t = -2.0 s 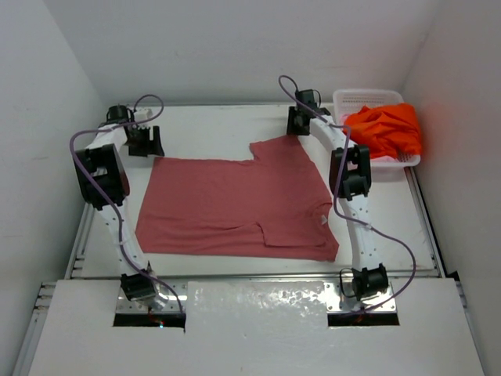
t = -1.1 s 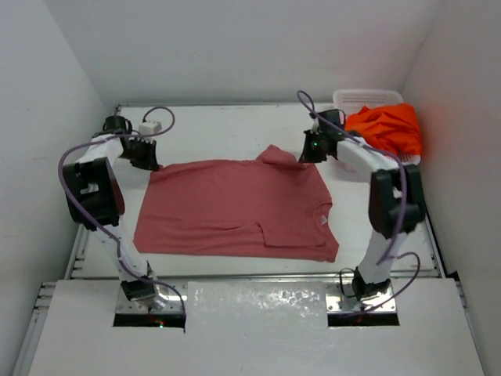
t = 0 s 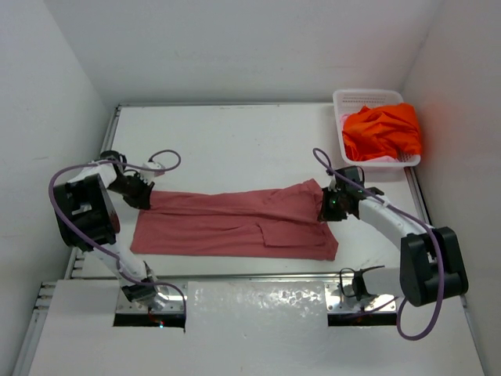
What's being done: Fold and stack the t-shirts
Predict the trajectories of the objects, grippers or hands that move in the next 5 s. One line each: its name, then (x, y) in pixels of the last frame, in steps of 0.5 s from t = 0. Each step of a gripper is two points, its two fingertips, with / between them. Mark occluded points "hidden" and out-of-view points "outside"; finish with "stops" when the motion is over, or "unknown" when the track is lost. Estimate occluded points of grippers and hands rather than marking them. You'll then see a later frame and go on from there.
robot's left gripper: (149, 207)/(150, 208) (139, 200)/(149, 211) (138, 175)/(147, 188) (151, 203)/(157, 209) (151, 203)/(152, 203) (147, 153)/(149, 154) (150, 189)/(151, 190) (150, 209)/(151, 211) (136, 197)/(141, 210) (138, 181)/(154, 185) (143, 188)/(159, 189)
robot's right gripper: (319, 218)/(319, 218) (319, 221)/(320, 221) (319, 223)/(320, 223) (319, 224)/(320, 224) (319, 223)/(320, 223) (314, 167)/(315, 167) (324, 198)/(324, 198) (321, 227)/(321, 227) (320, 226)/(321, 226) (313, 192)/(331, 191) (308, 193)/(325, 193)

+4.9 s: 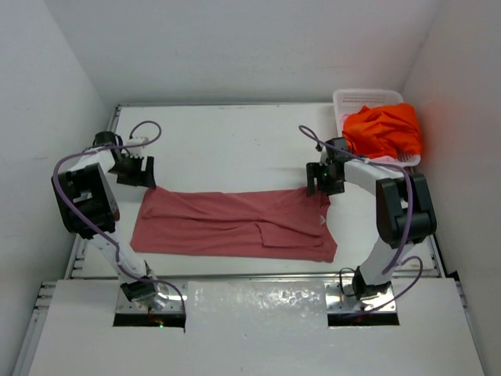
robot's left gripper: (139, 185)/(156, 187) (157, 194)/(158, 194) (150, 195)/(152, 195) (136, 180)/(153, 184) (268, 141)/(272, 151) (284, 196)/(288, 204) (282, 198)/(286, 206) (285, 202)/(285, 203) (284, 198)/(285, 199) (272, 197)/(273, 198) (270, 193)/(271, 194)
robot's right gripper: (308, 194)/(326, 194) (314, 187)/(315, 187) (323, 188)/(323, 188) (317, 188)/(336, 191) (330, 191)/(336, 192) (316, 218)/(324, 220) (315, 218)/(321, 219) (316, 223)/(320, 223) (319, 225)/(320, 226) (318, 211)/(319, 211) (318, 195)/(319, 196)

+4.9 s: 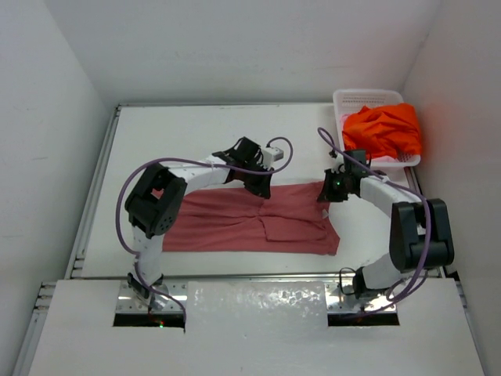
dusty red t-shirt: (240, 219) (240, 219) (240, 219) (240, 219) (237, 219) (225, 202) (221, 184) (222, 179) stops
robot's left gripper: (269, 196)/(270, 196) (265, 190)/(271, 194) (243, 148)/(259, 160) (130, 191)/(152, 192) (148, 203)/(153, 204) (139, 214)/(142, 214) (135, 212)/(146, 215) (137, 208)/(147, 210) (130, 195)/(143, 196) (128, 199)/(143, 200) (118, 197)/(135, 198)
robot's right gripper: (319, 199)/(319, 199) (316, 194)/(322, 195) (323, 187)/(342, 188) (323, 242)/(343, 248) (326, 239)/(326, 239) (315, 189)/(316, 189) (299, 140)/(299, 140) (296, 115)/(316, 117) (254, 162)/(269, 165) (228, 239)/(238, 243) (205, 248)/(215, 254)

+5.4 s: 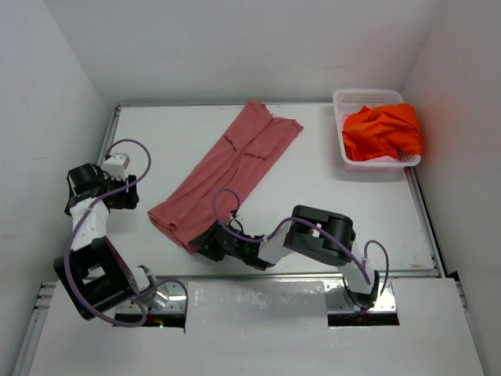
dusty red t-shirt: (225, 178) (228, 180) (245, 190) (253, 193) (260, 197) stops
robot's left gripper: (122, 196)/(138, 198) (130, 194)/(145, 199) (179, 183)/(189, 196) (207, 204)/(212, 220) (209, 205)/(214, 221) (208, 203)/(214, 220) (188, 175)/(197, 186) (193, 146)/(197, 156) (213, 168)/(217, 178) (213, 159)/(221, 170) (190, 189)/(198, 204)
robot's right gripper: (191, 243)/(198, 248) (208, 252)/(208, 252) (253, 265)/(253, 266) (271, 261)/(272, 261) (278, 258)/(301, 261) (309, 235)/(338, 231) (255, 81)/(283, 78) (298, 160)/(312, 155) (281, 211)/(296, 205) (281, 208)/(291, 203) (258, 240)/(269, 234)

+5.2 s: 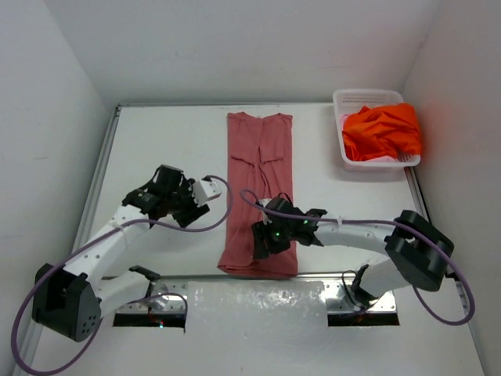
dusty red t-shirt: (260, 197) (260, 197) (261, 198) (263, 201) (265, 202) (265, 202) (265, 202) (264, 190) (263, 176) (262, 166) (262, 166)
robot's left gripper: (191, 204)/(198, 218) (194, 204)/(202, 218) (198, 208)/(203, 219) (221, 229)/(220, 247) (235, 248)/(223, 261) (243, 273)/(229, 281) (244, 278)/(242, 279) (255, 211)/(255, 213) (244, 167)/(244, 168) (237, 158)/(238, 159) (236, 158)/(237, 161)
robot's right gripper: (254, 257)/(266, 252) (249, 258)/(258, 256) (256, 257)/(256, 257) (268, 267)/(273, 267) (285, 249)/(302, 249) (300, 271)/(313, 271) (298, 271)/(299, 271) (291, 204)/(292, 204) (289, 167)/(290, 168) (286, 159)/(287, 159) (287, 160)/(290, 161)

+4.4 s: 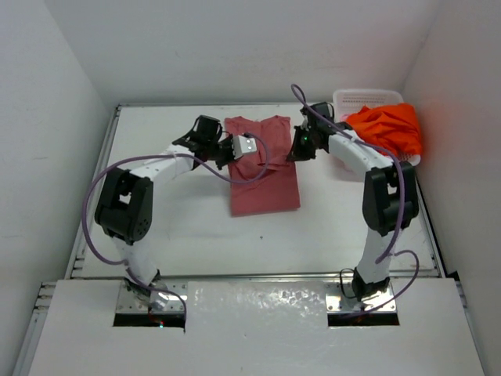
robot's left gripper: (239, 158)/(240, 160) (238, 158)/(238, 160) (228, 149)/(232, 159) (225, 133)/(233, 140) (224, 162)/(236, 163) (231, 165)/(238, 165) (234, 165)/(235, 165) (238, 160)/(239, 160) (235, 159)/(237, 159) (216, 139)/(235, 145) (241, 179)/(252, 191)
robot's right gripper: (288, 159)/(289, 159) (288, 161)/(288, 161) (290, 155)/(298, 157) (286, 152)/(295, 152) (285, 158)/(294, 158) (284, 162)/(292, 161) (289, 164)/(289, 164) (290, 158)/(291, 158) (291, 158)/(292, 158) (289, 163)/(306, 163) (296, 198)/(308, 200)

